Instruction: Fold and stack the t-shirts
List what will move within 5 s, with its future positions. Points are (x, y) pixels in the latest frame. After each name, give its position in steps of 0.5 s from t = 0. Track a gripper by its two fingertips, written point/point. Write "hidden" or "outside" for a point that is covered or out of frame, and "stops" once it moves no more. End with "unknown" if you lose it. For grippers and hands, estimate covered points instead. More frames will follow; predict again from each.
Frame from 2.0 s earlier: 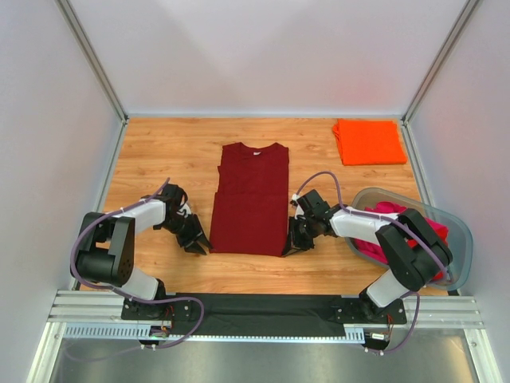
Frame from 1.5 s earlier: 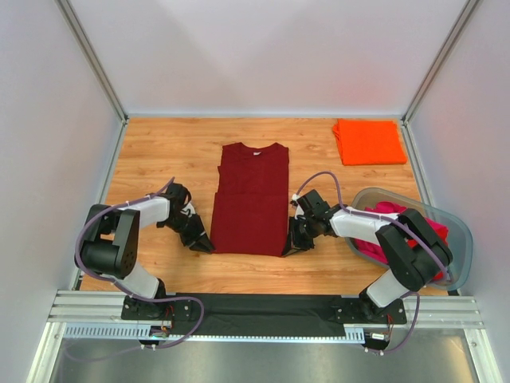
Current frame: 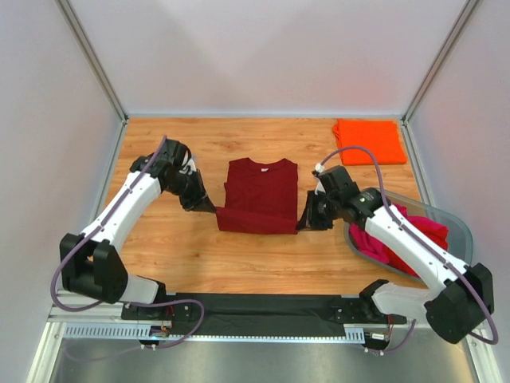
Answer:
maroon t-shirt: (261, 198) (261, 192) (262, 185) (263, 179) stops
robot's left gripper: (215, 210)/(215, 210) (228, 166)/(228, 166) (231, 158)/(231, 158) (227, 147)/(229, 146) (245, 154)/(246, 153) (237, 147)/(238, 146) (230, 136)/(232, 134) (241, 170)/(243, 168) (235, 168)/(238, 167) (242, 170)/(244, 168) (239, 197)/(241, 197)
robot's right gripper: (298, 228)/(298, 228) (301, 183)/(301, 183) (298, 162)/(298, 162) (298, 152)/(306, 155) (297, 160)/(306, 162) (299, 160)/(301, 161) (295, 157)/(305, 162) (295, 169)/(305, 175) (291, 164)/(302, 169) (293, 149)/(306, 155) (290, 149)/(303, 154)

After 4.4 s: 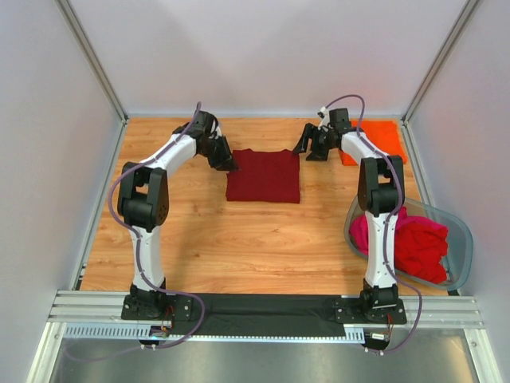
maroon t-shirt: (264, 176) (264, 176) (264, 176) (264, 177) (271, 178) (307, 172) (349, 164) (364, 151) (375, 141) stops
robot's left gripper: (236, 170)/(238, 168) (240, 197)/(242, 196) (239, 197)/(241, 197) (239, 197)/(241, 196) (236, 185)/(239, 184) (227, 183)/(229, 182) (228, 189)/(230, 188) (229, 192)/(231, 191) (231, 194)/(233, 193) (233, 195)/(236, 194) (237, 190)/(239, 189)
robot's right gripper: (294, 153)/(307, 158) (291, 148)/(303, 153) (289, 153)/(300, 158) (288, 155)/(298, 160) (298, 167)/(298, 167) (335, 151)/(335, 151) (377, 146)/(377, 146) (397, 125)/(397, 125) (398, 113)/(398, 113) (400, 116)/(400, 116) (406, 117)/(408, 118)

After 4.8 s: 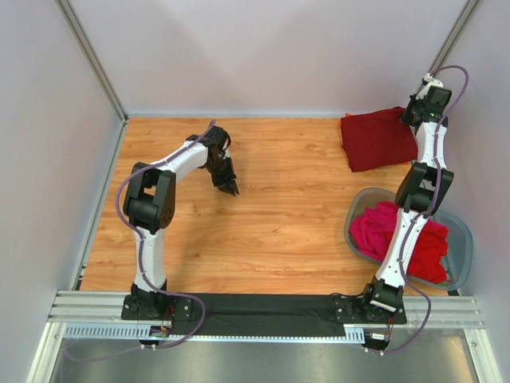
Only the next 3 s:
robot's left gripper: (236, 194)/(238, 193) (236, 191)/(238, 190) (234, 200)/(236, 199) (236, 196)/(238, 195) (231, 178)/(234, 177) (214, 184)/(235, 178) (208, 194)/(229, 190)
robot's right gripper: (405, 117)/(405, 117) (402, 121)/(413, 127) (408, 124)/(411, 126) (411, 134)/(412, 135) (418, 114)/(434, 128) (335, 168)/(361, 183) (316, 191)/(340, 202)

